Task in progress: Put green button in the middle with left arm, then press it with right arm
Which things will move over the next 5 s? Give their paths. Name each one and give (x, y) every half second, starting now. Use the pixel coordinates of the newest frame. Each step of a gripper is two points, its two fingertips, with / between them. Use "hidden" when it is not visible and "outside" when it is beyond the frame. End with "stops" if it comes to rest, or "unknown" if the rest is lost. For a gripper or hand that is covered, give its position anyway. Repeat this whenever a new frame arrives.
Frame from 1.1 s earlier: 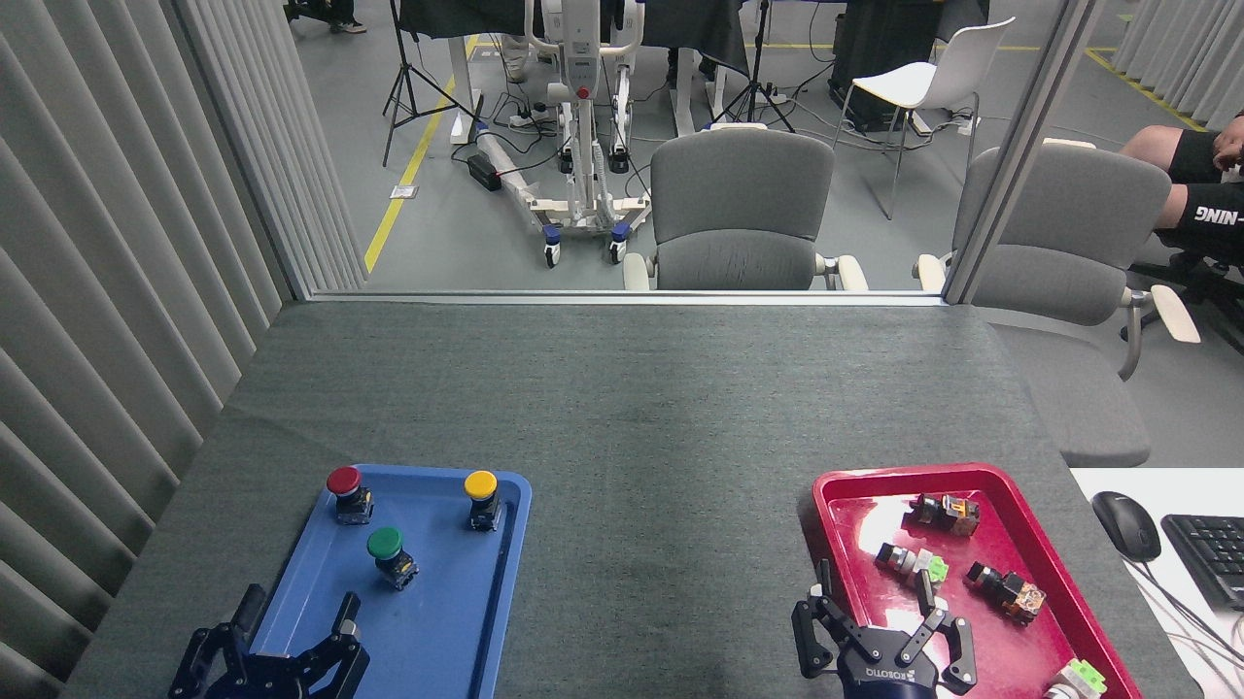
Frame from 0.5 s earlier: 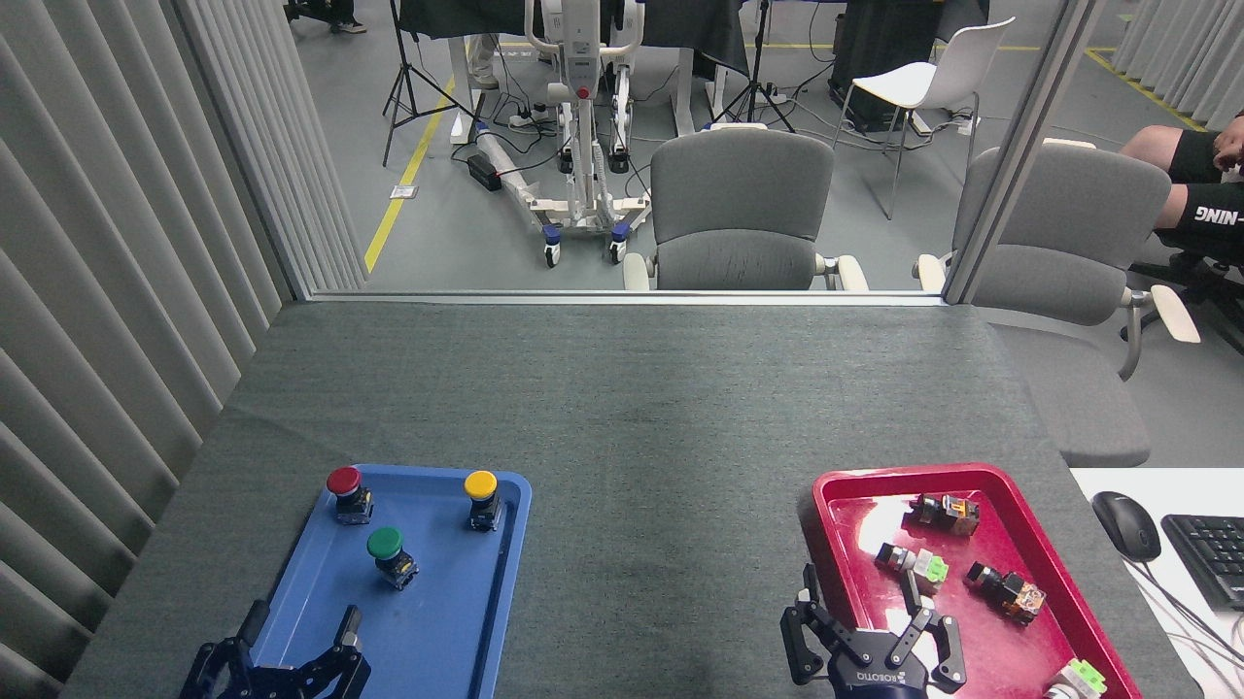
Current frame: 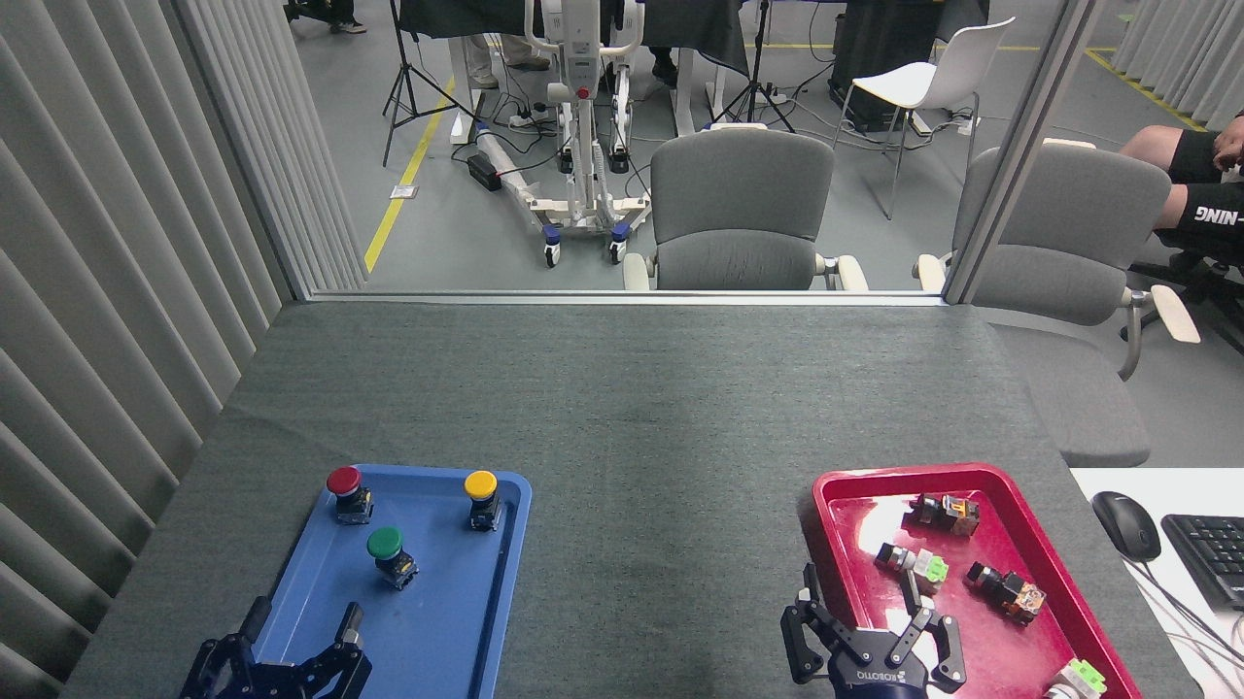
green push button: (391, 557) (391, 557) (391, 557) (391, 557) (391, 557) (391, 557) (387, 556) (429, 543) (582, 553) (676, 607) (704, 636)
robot's left gripper: (268, 593)/(353, 599) (277, 589)/(360, 595) (281, 583)/(364, 589) (284, 586)/(366, 592) (336, 570)/(408, 574) (360, 554)/(429, 561) (372, 539)/(409, 541) (394, 517)/(394, 517) (613, 537)/(613, 537) (706, 596)/(707, 597) (687, 595)/(738, 661)

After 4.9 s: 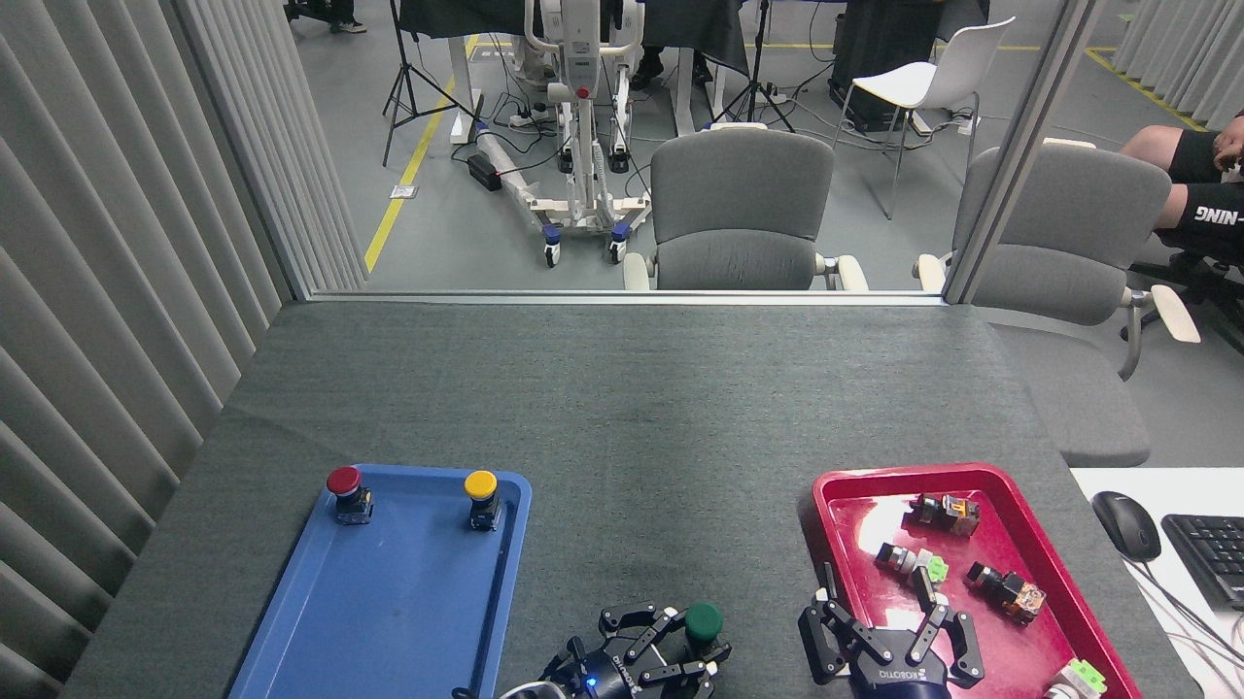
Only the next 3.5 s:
robot's left gripper: (687, 594)/(737, 660) (693, 573)/(745, 638) (517, 559)/(578, 603) (336, 566)/(413, 578) (292, 551)/(377, 548) (307, 529)/(392, 525) (312, 530)/(396, 527) (318, 533)/(401, 532)
robot's right gripper: (913, 567)/(827, 564) (852, 550)/(805, 551) (779, 556)/(769, 558) (719, 590)/(708, 594) (715, 604)/(688, 614) (763, 556)/(682, 577) (900, 549)/(810, 545) (942, 559)/(850, 553)

